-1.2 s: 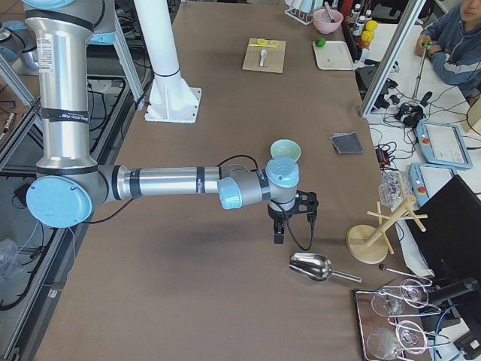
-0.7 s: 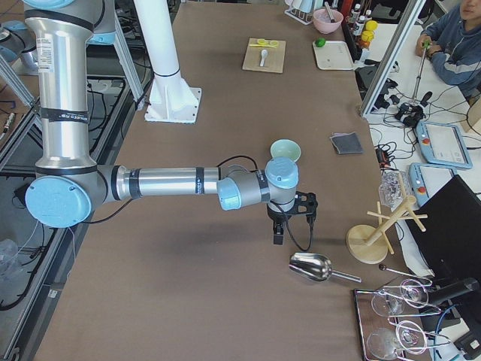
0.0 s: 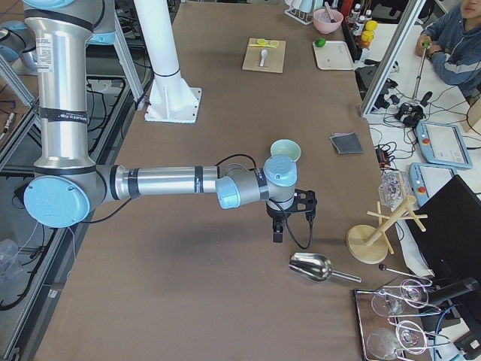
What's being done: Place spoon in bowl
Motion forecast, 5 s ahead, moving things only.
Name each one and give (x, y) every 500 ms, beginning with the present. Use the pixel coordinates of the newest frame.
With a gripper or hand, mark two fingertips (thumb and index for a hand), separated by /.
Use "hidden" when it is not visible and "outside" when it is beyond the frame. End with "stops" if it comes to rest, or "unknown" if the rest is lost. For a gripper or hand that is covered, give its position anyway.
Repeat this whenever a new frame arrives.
light green bowl: (286, 151) (286, 151) (286, 151) (286, 151) (286, 151) (286, 150) (286, 138) (278, 124) (262, 108) (252, 98) (250, 95)
left gripper: (277, 242)/(278, 233) (278, 220)/(279, 211) (278, 198)/(279, 189) (279, 176)/(280, 167) (282, 173)/(283, 165) (285, 169)/(286, 162) (284, 153)/(284, 147) (275, 136)/(275, 131) (259, 119)/(260, 115) (249, 110)/(249, 106) (247, 108)/(247, 103)
right gripper: outside outside outside outside outside outside outside (268, 34)/(277, 31) (263, 49)/(274, 46) (261, 54)/(272, 51) (258, 57)/(268, 55)
hand on the left: (425, 44)/(418, 54) (425, 44)/(418, 54) (425, 44)/(418, 54) (425, 44)/(418, 54) (425, 44)/(418, 54) (425, 44)/(418, 54) (424, 43)/(416, 53) (438, 30)/(435, 34) (466, 7)/(470, 1) stops

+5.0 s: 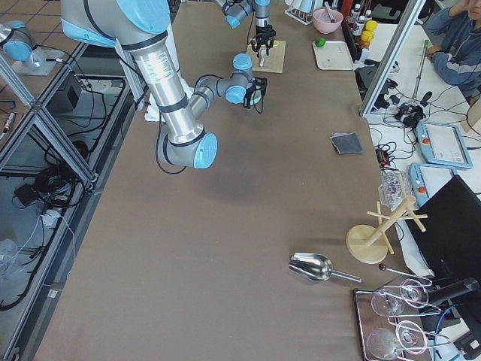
white spoon: (263, 57) (263, 57) (262, 58) (261, 61) (254, 71) (248, 82) (249, 90) (254, 97) stops
left gripper: (247, 108)/(247, 103) (249, 108)/(249, 102) (251, 109)/(252, 102) (255, 115)/(256, 107) (264, 136)/(264, 129) (272, 157)/(273, 150) (275, 172)/(276, 165) (274, 183)/(274, 175) (271, 200)/(271, 193) (269, 219)/(269, 211) (267, 237)/(266, 228)
right gripper: (258, 57)/(268, 56) (259, 58)/(266, 57) (259, 59)/(264, 58) (259, 62)/(262, 63) (256, 73)/(258, 74) (252, 83)/(255, 85) (256, 84)/(258, 84) (265, 78)/(267, 75) outside outside outside
hand on the left: (467, 7)/(471, 2) (467, 7)/(471, 2) (467, 7)/(471, 2) (467, 8)/(471, 2) (467, 8)/(472, 2) (467, 8)/(472, 2) (467, 8)/(472, 2) (467, 8)/(472, 2) (452, 19)/(452, 17) (436, 31)/(431, 32) (419, 43)/(410, 47)

